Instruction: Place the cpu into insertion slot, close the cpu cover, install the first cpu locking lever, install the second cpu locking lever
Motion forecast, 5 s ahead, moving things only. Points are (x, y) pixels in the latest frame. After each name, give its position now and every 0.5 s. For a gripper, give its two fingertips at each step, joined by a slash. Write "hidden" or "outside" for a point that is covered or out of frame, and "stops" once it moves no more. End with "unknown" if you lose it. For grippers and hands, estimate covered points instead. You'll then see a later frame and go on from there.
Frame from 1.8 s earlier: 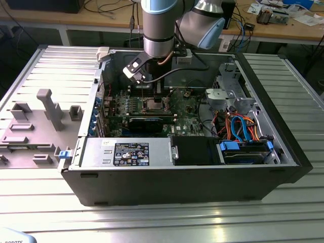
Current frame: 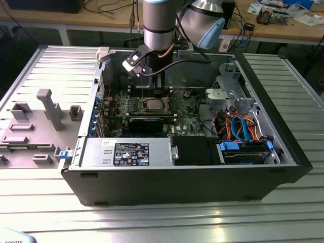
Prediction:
gripper: (158, 98)/(158, 97) (158, 97)/(158, 97) (158, 95)/(158, 95) (158, 94)/(158, 93) (158, 92)/(158, 92) (158, 91)/(158, 91) (159, 90)/(158, 90) (159, 89)/(159, 89) (159, 88)/(159, 88) stops

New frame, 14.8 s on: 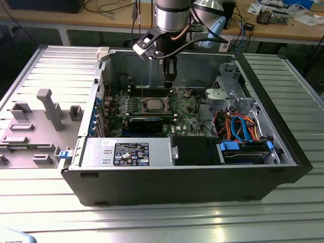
gripper: (168, 87)/(168, 87) (168, 87)/(168, 87) (168, 87)/(168, 87) (169, 87)/(169, 87) (170, 87)/(170, 87) (172, 87)/(172, 87) (173, 87)/(173, 87) stops

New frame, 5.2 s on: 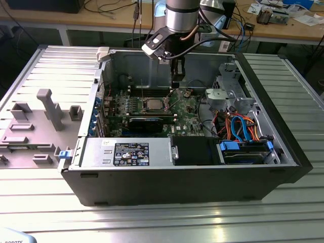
gripper: (175, 87)/(175, 87) (175, 87)/(175, 87) (175, 87)/(175, 87) (179, 88)/(179, 87) (180, 88)/(180, 87) stops

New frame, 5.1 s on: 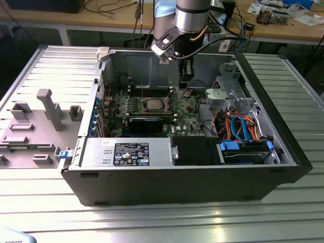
gripper: (182, 88)/(182, 87) (185, 88)/(185, 88) (187, 92)/(187, 92) (186, 93)/(186, 93) (186, 93)/(186, 93) (186, 93)/(186, 93) (185, 94)/(185, 94) (185, 96)/(185, 96) (182, 96)/(182, 96) stops

